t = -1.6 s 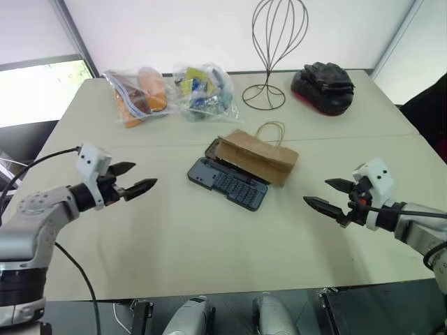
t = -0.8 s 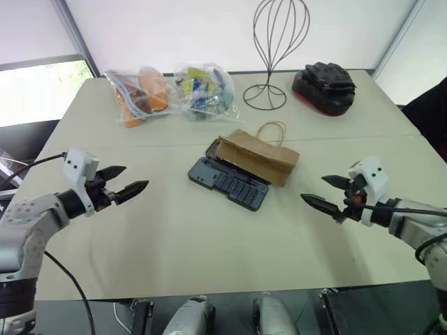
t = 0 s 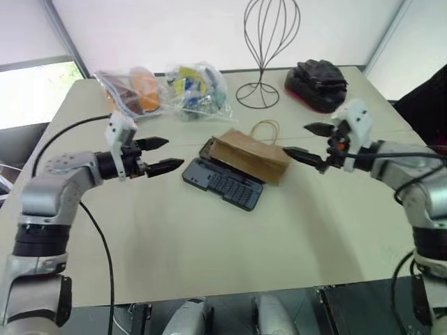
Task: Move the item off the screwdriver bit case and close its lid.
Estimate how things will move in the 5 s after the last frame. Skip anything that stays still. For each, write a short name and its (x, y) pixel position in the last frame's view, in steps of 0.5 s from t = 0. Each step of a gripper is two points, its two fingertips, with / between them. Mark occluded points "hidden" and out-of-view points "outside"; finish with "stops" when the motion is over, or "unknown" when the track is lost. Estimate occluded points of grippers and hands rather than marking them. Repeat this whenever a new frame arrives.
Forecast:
brown paper bag: (250, 154) (247, 152) (257, 142) (315, 113) (352, 142) (353, 142) (357, 142) (353, 142) stops
screwdriver bit case with translucent lid: (228, 175) (227, 175) (226, 174) (226, 174) (222, 174) (222, 174) (224, 174) (222, 174) (219, 177) (223, 194) (229, 212)
left gripper: (169, 141)/(184, 161) (167, 150)/(184, 169) (165, 157)/(184, 175) (169, 156)/(187, 174) (175, 155)/(193, 173) (171, 159)/(189, 177) (169, 169)/(186, 189) (163, 174)/(182, 194) (165, 173)/(184, 194) (166, 184)/(181, 207) (169, 191)/(182, 217)
right gripper: (303, 126)/(282, 149) (281, 140)/(270, 154) (274, 145)/(271, 152) (323, 124)/(321, 128) (349, 139)/(344, 145) (355, 111)/(340, 129) (279, 133)/(263, 150) (260, 149)/(247, 166) (252, 158)/(249, 162) (250, 167)/(250, 170) (247, 176)/(248, 184)

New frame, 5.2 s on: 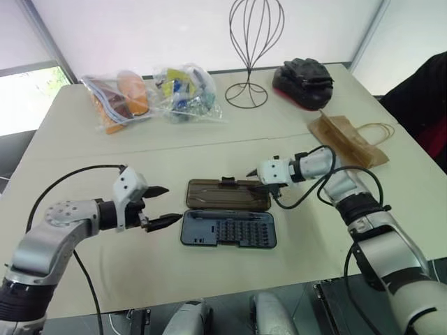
brown paper bag: (350, 142) (355, 142) (363, 146) (363, 146) (362, 147) (361, 148) (360, 149) (361, 148) stops
screwdriver bit case with translucent lid: (228, 214) (231, 214) (236, 214) (236, 214) (236, 212) (235, 210) (235, 209) (234, 207) (234, 206) (234, 205) (235, 209)
left gripper: (170, 190)/(183, 216) (175, 193)/(187, 219) (207, 225)/(206, 228) (210, 225)/(208, 228) (212, 227)/(209, 230) (212, 229)/(210, 233) (213, 232)/(211, 235) (205, 212)/(204, 216) (196, 188)/(195, 191) (198, 178)/(197, 181) (206, 184)/(205, 187)
right gripper: (246, 176)/(247, 188) (263, 134)/(259, 165) (265, 135)/(256, 167) (259, 160)/(253, 185) (255, 167)/(252, 184) (252, 169)/(251, 179) (248, 172)/(249, 174) (247, 171)/(249, 173) (248, 169)/(249, 172) (258, 150)/(253, 167) (281, 118)/(265, 152)

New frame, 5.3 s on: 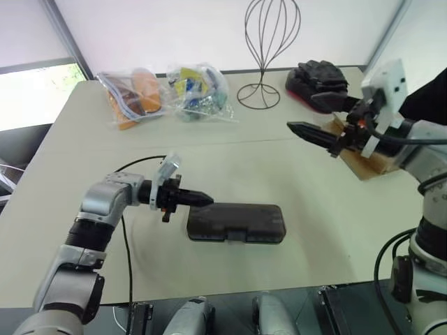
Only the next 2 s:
brown paper bag: (363, 146) (371, 151) (369, 149) (367, 149) (358, 149)
left gripper: (214, 200)/(212, 202) (222, 140)/(220, 142) (242, 182)/(240, 184) (237, 202)/(235, 204) (233, 203)/(230, 205)
right gripper: (311, 97)/(286, 124) (254, 204)/(244, 236) (239, 239)/(235, 245) (238, 241)/(236, 244) (232, 239)/(230, 243)

